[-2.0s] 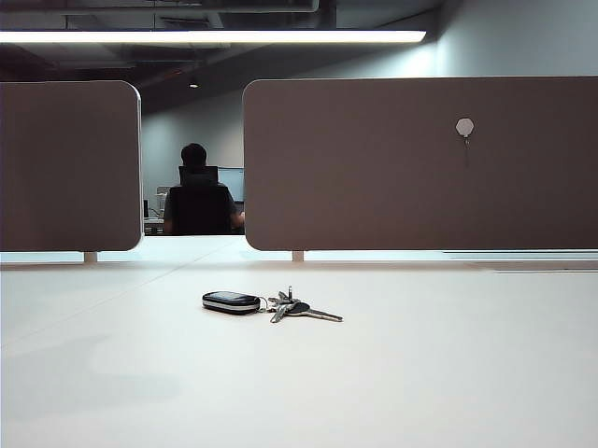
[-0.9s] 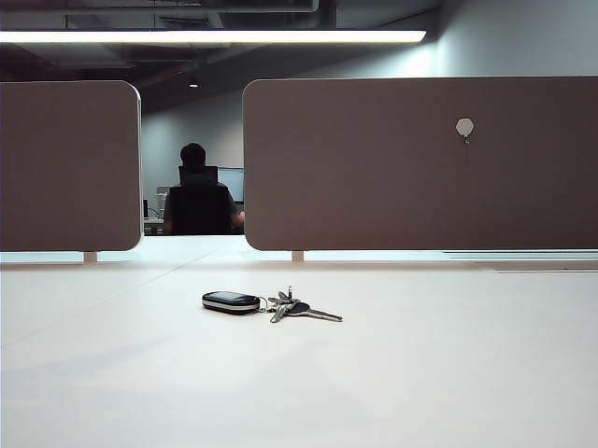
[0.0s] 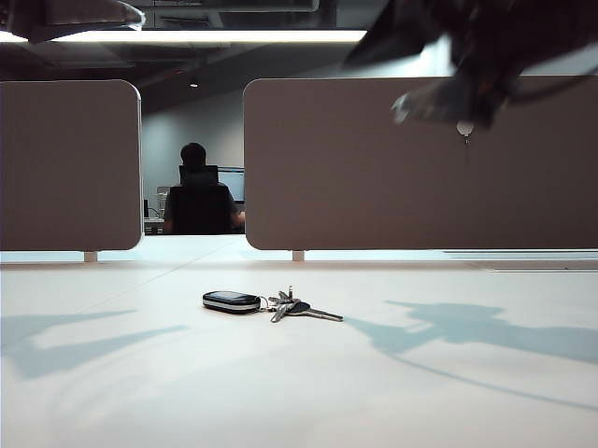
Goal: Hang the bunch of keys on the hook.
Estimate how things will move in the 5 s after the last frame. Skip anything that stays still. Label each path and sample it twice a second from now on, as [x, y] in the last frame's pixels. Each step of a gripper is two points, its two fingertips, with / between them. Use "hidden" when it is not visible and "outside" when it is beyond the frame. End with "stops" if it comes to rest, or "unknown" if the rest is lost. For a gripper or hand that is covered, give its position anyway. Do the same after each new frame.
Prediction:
bunch of keys with black fob: [267, 305] [267, 305] [267, 305] [268, 305] [269, 305] [270, 305] [291, 248] [349, 136] [469, 51] [480, 101] [461, 151]
robot's left gripper: [145, 18]/outside [139, 62]/[185, 8] [132, 88]/[180, 44] [131, 92]/[179, 49] [131, 92]/[179, 49] [127, 106]/[176, 62] [127, 106]/[176, 63] [138, 49]/[186, 4] outside [266, 7]/outside [266, 11]/outside
robot's right gripper: [339, 64]/[392, 109] [279, 183]/[339, 196] [255, 258]/[317, 253] [270, 300]/[332, 288] [285, 296]/[315, 290] [293, 295]/[294, 295] [284, 235]/[286, 235] [340, 48]/[341, 49] outside [469, 63]/[470, 63] [464, 115]/[465, 115]

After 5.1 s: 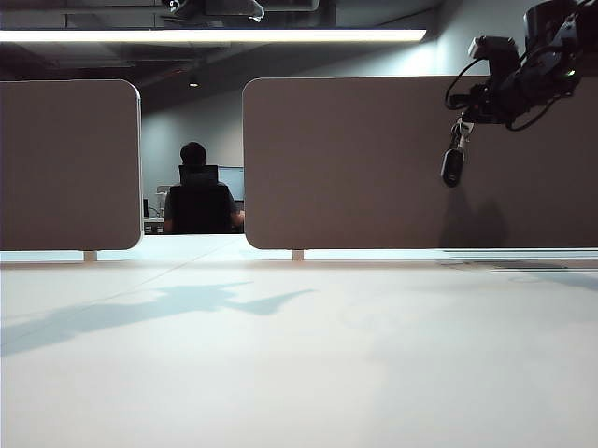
bunch of keys with black fob: [456, 153] [463, 165] [470, 177] [476, 180] [471, 184] stops
robot's left gripper: [266, 10]/outside outside [264, 1]/outside [264, 7]/outside outside outside outside outside [21, 151]/[24, 147] [19, 169]/[22, 165] outside
robot's right gripper: [463, 117]/[463, 117] [475, 145]/[476, 145] [471, 141]/[472, 141] [474, 151]/[475, 151] [461, 131]/[493, 129] outside outside outside outside outside outside

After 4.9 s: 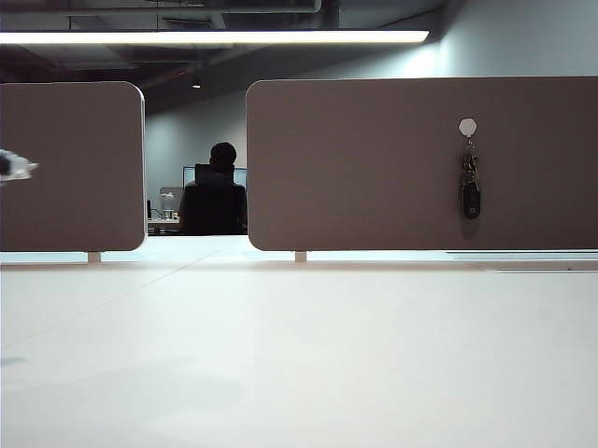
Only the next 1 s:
robot's left gripper: outside/[3, 168] outside outside

